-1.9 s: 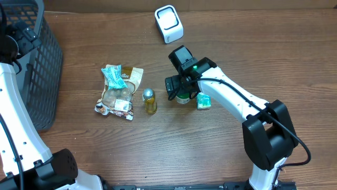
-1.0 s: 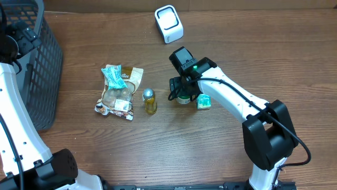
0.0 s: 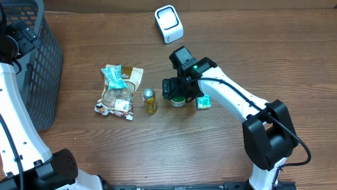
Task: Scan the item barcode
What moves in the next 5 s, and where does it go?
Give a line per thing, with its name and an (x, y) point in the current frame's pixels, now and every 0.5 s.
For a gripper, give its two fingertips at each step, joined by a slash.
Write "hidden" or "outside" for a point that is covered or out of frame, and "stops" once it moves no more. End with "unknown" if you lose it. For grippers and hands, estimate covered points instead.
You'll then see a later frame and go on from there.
robot's right gripper: (165, 94)/(188, 94) (164, 77)/(190, 78) (169, 78)/(196, 80) (168, 85)/(192, 87) (167, 91)/(190, 93) (169, 95)/(189, 97) (169, 94)/(187, 96) (167, 95)/(185, 97) (168, 95)/(185, 96) (170, 95)/(188, 97) (170, 95)/(188, 96)

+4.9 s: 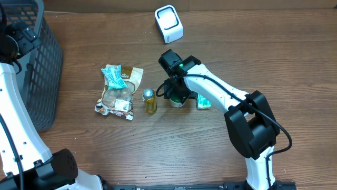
white jar with green lid: (177, 97) (178, 97) (182, 101) (187, 108) (183, 113) (178, 113) (175, 113) (174, 113) (174, 113) (174, 111) (175, 99)
robot's right gripper: (170, 95)/(188, 96) (171, 96)/(187, 97) (177, 99)/(190, 100) (183, 105)/(197, 109) (175, 111)/(188, 118) (169, 111)/(182, 120) (167, 111)/(180, 120) (166, 111)/(178, 120) (166, 111)/(178, 120) (165, 109)/(177, 118) (169, 97)/(181, 103)

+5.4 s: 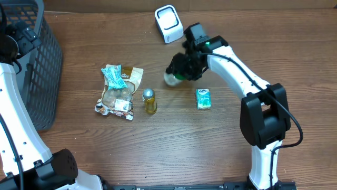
white jar with green lid: (175, 77) (174, 49) (173, 21) (172, 6) (172, 7) (177, 3) (206, 30) (239, 77) (241, 89) stops
robot's right gripper: (169, 71)/(181, 75) (169, 11)/(180, 12) outside (168, 4)/(179, 3) (168, 12)/(178, 12) (167, 4)/(178, 4) (214, 34)/(227, 38) (236, 77)/(249, 82) (235, 84)/(250, 90) (233, 75)/(254, 83) (224, 59)/(242, 66)

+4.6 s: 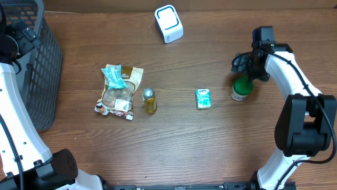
small teal tissue pack: (203, 99) (203, 99) (203, 99) (203, 99) (203, 99) (200, 99) (196, 98) (193, 98) (190, 98) (186, 99) (185, 99)
robot's right gripper: (235, 67)/(255, 75) (218, 60)/(236, 67) (191, 80)/(209, 83) (189, 85)/(211, 88) (193, 88)/(210, 90) (206, 98)/(212, 99) (195, 98)/(200, 99) (194, 98)/(200, 99) (192, 95)/(197, 96) (185, 97)/(191, 97) (183, 94)/(191, 94)

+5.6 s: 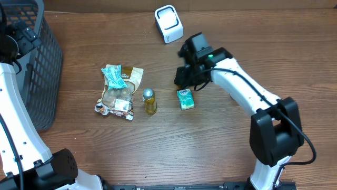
small teal tissue pack: (185, 99) (185, 99) (185, 99) (185, 101) (181, 92) (177, 89) (177, 91) stops
robot's right gripper: (176, 83)/(183, 82) (175, 97)/(182, 95) (179, 101)/(185, 99) (185, 102)/(185, 102) (175, 92)/(175, 92) (176, 84)/(176, 84) (177, 90)/(177, 90) (177, 89)/(182, 91) (178, 81)/(189, 84) (166, 87)/(187, 86) (165, 84)/(189, 82)

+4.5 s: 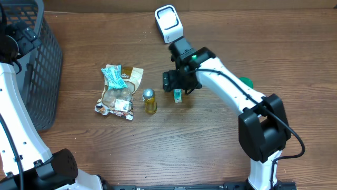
small teal tissue pack: (177, 91) (177, 91) (177, 91) (177, 91) (177, 91) (177, 91) (176, 90) (176, 90) (179, 91) (184, 93) (184, 93)
robot's right gripper: (166, 87)/(187, 86) (165, 84)/(189, 82) (163, 82)/(187, 81) (165, 86)/(185, 85) (174, 92)/(179, 92) (172, 87)/(177, 87) (164, 87)/(185, 87) (175, 85)/(176, 85) (174, 90)/(182, 90) (182, 93)/(187, 93) (172, 83)/(194, 84)

